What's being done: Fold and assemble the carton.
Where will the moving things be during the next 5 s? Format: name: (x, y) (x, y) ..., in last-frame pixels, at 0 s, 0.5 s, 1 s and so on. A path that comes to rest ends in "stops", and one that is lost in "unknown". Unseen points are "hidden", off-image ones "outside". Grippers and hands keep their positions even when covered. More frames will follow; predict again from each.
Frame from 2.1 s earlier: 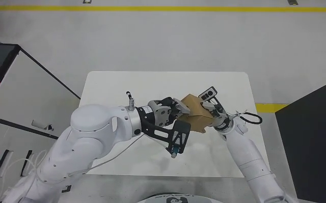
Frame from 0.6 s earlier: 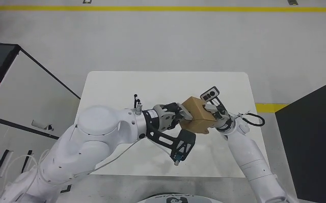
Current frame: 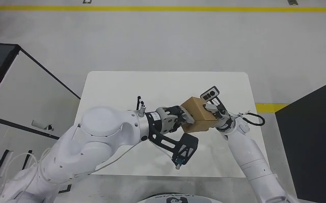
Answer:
brown cardboard carton: (199, 115) (199, 116) (198, 117) (197, 117) (197, 117) (197, 117) (196, 116) (192, 115) (189, 113) (187, 110) (191, 98)
robot's left gripper: (188, 117) (190, 118) (191, 117) (186, 112) (184, 109) (181, 107) (151, 104) (114, 100) (106, 101) stops
robot's right gripper: (205, 110) (205, 110) (204, 112) (205, 112) (206, 112) (206, 112) (206, 112) (206, 112) (196, 114) (189, 109) (185, 104)

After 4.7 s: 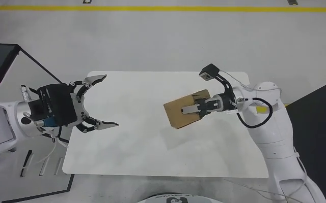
brown cardboard carton: (187, 109) (193, 91) (192, 90) (192, 96) (188, 99) (184, 102) (183, 107) (183, 111) (182, 114) (182, 117) (181, 117)
robot's right gripper: (187, 110) (184, 100) (183, 99) (184, 109) (182, 112) (180, 113) (181, 117) (182, 122) (185, 123) (185, 126) (180, 126)

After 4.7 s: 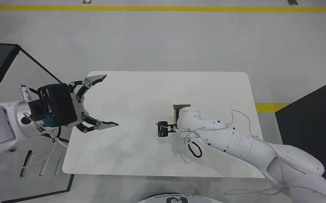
robot's left gripper: (106, 101) (106, 101) (106, 101) (106, 101) (106, 101) (106, 101) (107, 100) (119, 103) (127, 113) (134, 113) (154, 118)
robot's right gripper: (182, 126) (180, 126) (177, 123) (179, 118) (182, 116) (176, 115) (177, 114) (190, 111) (194, 113) (193, 114) (196, 113)

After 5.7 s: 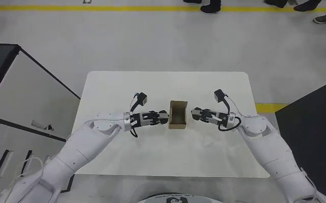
robot's left gripper: (165, 117) (171, 116) (169, 113) (170, 113) (173, 116) stops
robot's right gripper: (195, 113) (192, 114) (192, 112) (190, 113) (185, 114) (183, 115) (183, 115) (182, 116) (183, 116) (183, 117) (184, 115)

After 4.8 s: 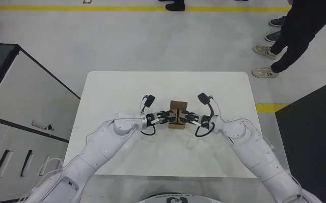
robot's left gripper: (173, 116) (175, 115) (172, 126) (175, 129) (171, 122) (168, 112) (167, 111) (167, 107) (165, 110) (160, 110) (163, 113)
robot's right gripper: (183, 116) (190, 114) (203, 105) (192, 95) (187, 97) (188, 102) (191, 100) (189, 102) (193, 100) stops

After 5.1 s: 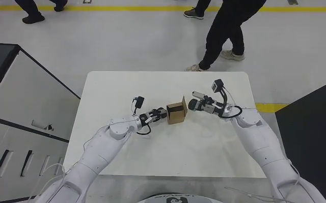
robot's right gripper: (193, 100) (191, 97) (194, 99) (199, 98) (193, 103) (188, 102) (189, 100) (187, 100) (185, 102) (181, 104) (180, 104)

